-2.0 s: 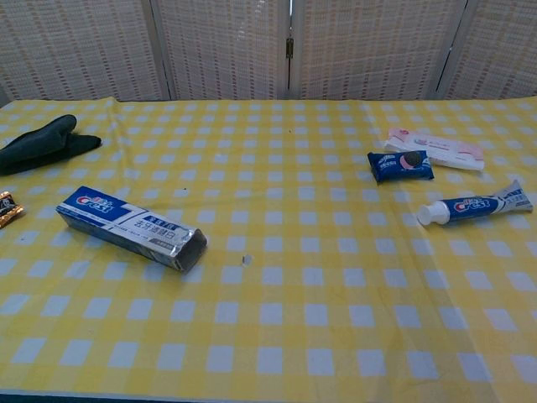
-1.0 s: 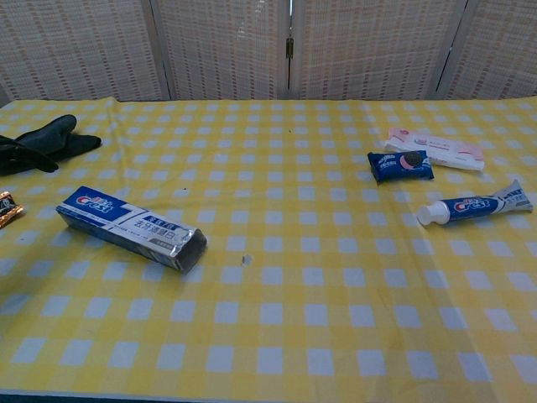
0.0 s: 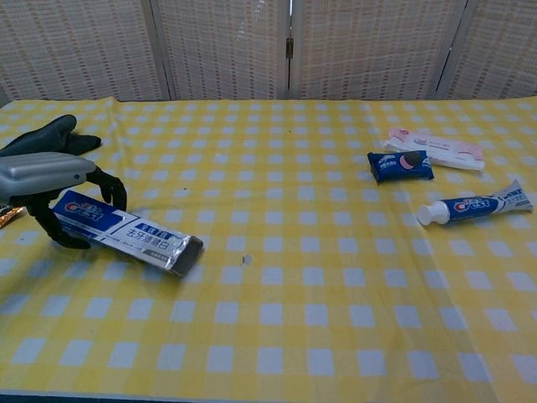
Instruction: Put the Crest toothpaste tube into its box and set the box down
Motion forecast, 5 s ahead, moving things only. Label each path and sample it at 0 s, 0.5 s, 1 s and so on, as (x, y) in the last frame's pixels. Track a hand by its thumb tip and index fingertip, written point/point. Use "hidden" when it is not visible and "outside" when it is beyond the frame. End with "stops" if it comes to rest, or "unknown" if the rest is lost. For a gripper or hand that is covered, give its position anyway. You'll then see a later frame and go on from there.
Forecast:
blue Crest toothpaste box: (125, 233) (126, 235) (124, 236) (112, 233) (92, 214) (82, 206) (75, 204) (68, 200) (64, 189) (83, 186) (129, 176)
Crest toothpaste tube: (475, 206) (475, 206) (475, 206) (475, 206) (475, 206) (475, 206) (474, 206) (470, 203) (455, 166) (439, 97) (419, 31)
left robot hand: (90, 246)/(122, 211) (111, 256)/(144, 218) (134, 253)/(156, 218) (133, 248)/(148, 212) (117, 229)/(129, 190) (109, 221)/(119, 182) (102, 218)/(112, 180) (96, 212)/(105, 174) (89, 201)/(95, 163) (108, 195)/(111, 156) (153, 179)/(152, 139)
right robot hand: outside outside outside outside (535, 185)/(510, 152) (499, 207)/(472, 183) (474, 219)/(451, 196) (457, 215)/(442, 194) (452, 172)/(441, 143) (451, 90)/(446, 55) (446, 15)/(438, 9)

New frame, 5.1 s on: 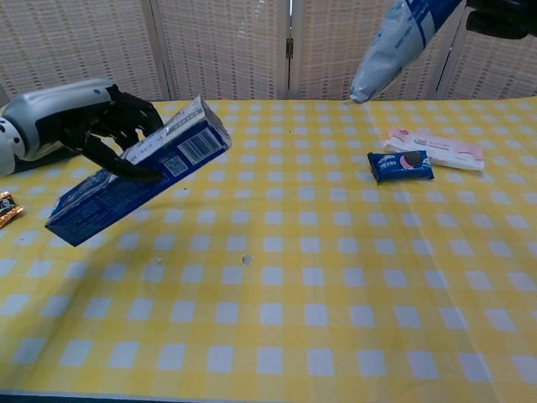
blue Crest toothpaste box: (138, 174) (191, 170) (224, 160) (235, 156) (249, 155) (259, 150) (251, 149) (250, 143) (247, 143) (237, 134) (221, 125)
Crest toothpaste tube: (415, 18) (395, 9) (392, 13) (389, 17) (382, 15) (373, 14) (364, 15) (359, 15) (361, 8) (359, 10) (352, 16)
left robot hand: (162, 176)/(160, 136) (211, 173)/(206, 130) (243, 162)/(236, 119) (254, 157)/(246, 115) (266, 158)/(258, 114) (275, 154)/(266, 111) (268, 154)/(259, 110) (265, 150)/(257, 105) (265, 146)/(255, 102) (257, 132)/(246, 91) (245, 115)/(230, 79)
right robot hand: (445, 0)/(436, 0) (428, 0)/(420, 0) (424, 0)/(415, 0) (414, 0)/(408, 0) (408, 0)/(400, 0) (402, 0)/(392, 0) (393, 0)/(384, 0) (385, 0)/(377, 0) (384, 0)/(375, 0) (391, 0)/(380, 0) (392, 0)/(381, 0)

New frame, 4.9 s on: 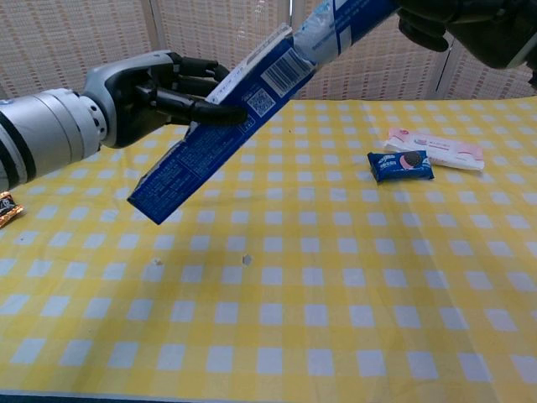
blue Crest toothpaste box: (222, 126) (214, 122) (218, 130) (214, 118) (209, 99) (206, 81) (220, 88) (219, 81) (211, 71) (151, 32) (141, 49)
Crest toothpaste tube: (352, 16) (349, 16) (337, 26) (325, 34) (330, 35) (333, 8) (312, 15) (285, 25) hidden hidden hidden
left robot hand: (247, 116)/(232, 81) (237, 110)/(220, 73) (241, 122)/(227, 81) (237, 110)/(224, 70) (235, 91)/(220, 52) (227, 68)/(208, 31) (240, 77)/(221, 39) (239, 73)/(220, 34) (223, 55)/(201, 20) (155, 0)/(138, 0) (152, 30)/(130, 0)
right robot hand: (393, 0)/(382, 0) (390, 0)/(378, 0) (362, 10)/(359, 0) (342, 26)/(342, 7) (346, 34)/(341, 15) (355, 7)/(343, 3) (338, 1)/(334, 0) (321, 8)/(323, 0) (315, 3)/(302, 0) (369, 0)/(348, 0) (474, 8)/(436, 0)

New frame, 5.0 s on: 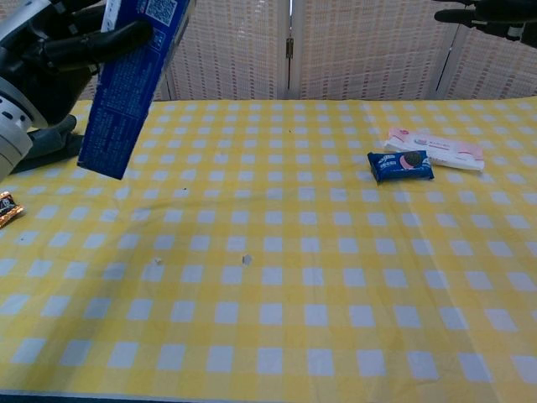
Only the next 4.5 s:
blue Crest toothpaste box: (141, 49) (109, 35) (81, 16) (82, 13) (46, 5) (98, 59) (134, 190) (155, 211) (200, 248) (213, 276)
Crest toothpaste tube: hidden hidden hidden hidden hidden hidden hidden (151, 214) (180, 228) hidden
left robot hand: (152, 30)/(130, 0) (113, 13)/(95, 0) (84, 2)/(68, 0) (86, 0)/(70, 0) (45, 1)/(32, 0) (99, 44)/(83, 24) (134, 203)/(121, 132) (154, 238)/(150, 182) (181, 264)/(198, 214) (189, 288)/(226, 222)
right robot hand: (474, 8)/(436, 0) (492, 50)/(454, 0) (498, 53)/(461, 0) (502, 47)/(465, 0) (507, 45)/(469, 0) (506, 50)/(465, 0) (505, 57)/(459, 0) (505, 58)/(453, 0) (516, 53)/(464, 0) (525, 49)/(474, 0)

